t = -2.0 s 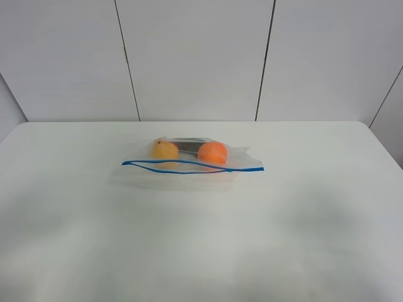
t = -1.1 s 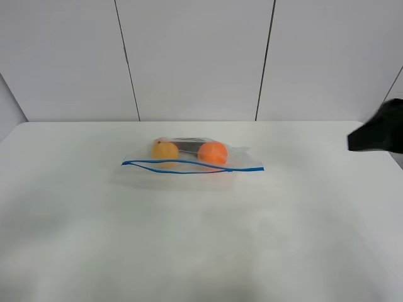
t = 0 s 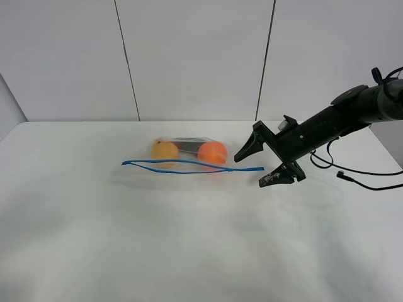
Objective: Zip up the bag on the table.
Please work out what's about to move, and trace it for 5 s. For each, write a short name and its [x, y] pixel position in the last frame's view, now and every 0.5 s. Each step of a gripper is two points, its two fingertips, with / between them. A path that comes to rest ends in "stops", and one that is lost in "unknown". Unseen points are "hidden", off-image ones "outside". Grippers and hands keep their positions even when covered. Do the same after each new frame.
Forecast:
clear zip bag with blue zipper and fruit inside: [192, 157] [192, 157] [192, 157] [192, 157] [193, 157] [193, 157] [193, 157] [193, 158] [185, 153] [181, 154] [181, 154]
right gripper: [235, 160]/[259, 184] [251, 165]/[261, 176] [253, 165]/[261, 176] [254, 167]/[259, 172] [253, 165]/[258, 171] [251, 164]/[256, 171] [247, 165]/[251, 170] [246, 166]/[248, 169] [234, 152]/[235, 156] [228, 152]/[229, 156] [228, 152]/[229, 156]

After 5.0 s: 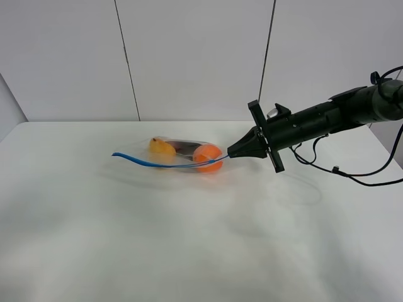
left gripper: outside outside [73, 76]/[93, 126] [173, 118]/[194, 157] [210, 141]/[222, 176] [212, 159]/[214, 163] [210, 160]/[211, 162] [193, 155]/[193, 157] [175, 151]/[176, 153] [156, 147]/[157, 149] [136, 143]/[137, 145]

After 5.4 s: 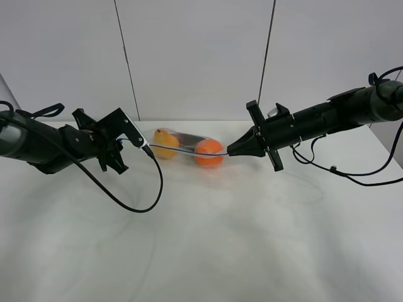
left gripper: [120, 140]/[121, 142] [107, 147]/[103, 158] [111, 167]/[79, 173] [86, 184]/[45, 185] [66, 200]/[18, 201] [10, 269]/[0, 271] outside outside outside outside outside
right gripper: [227, 151]/[229, 155] [227, 151]/[229, 155] [227, 151]/[229, 155] [227, 151]/[229, 155] [227, 151]/[229, 155] [227, 152]/[229, 156] [228, 152]/[230, 157] [236, 154]/[247, 163] [283, 157]/[319, 158] [314, 170]/[358, 166] [361, 239]/[402, 238]

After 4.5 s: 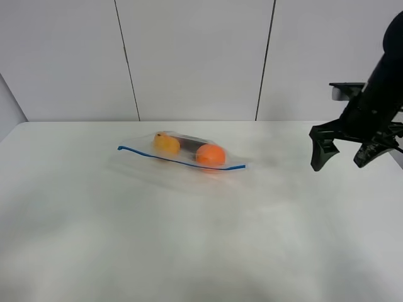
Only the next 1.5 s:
right gripper: [315, 171]/[360, 167] [361, 239]/[402, 238] outside outside

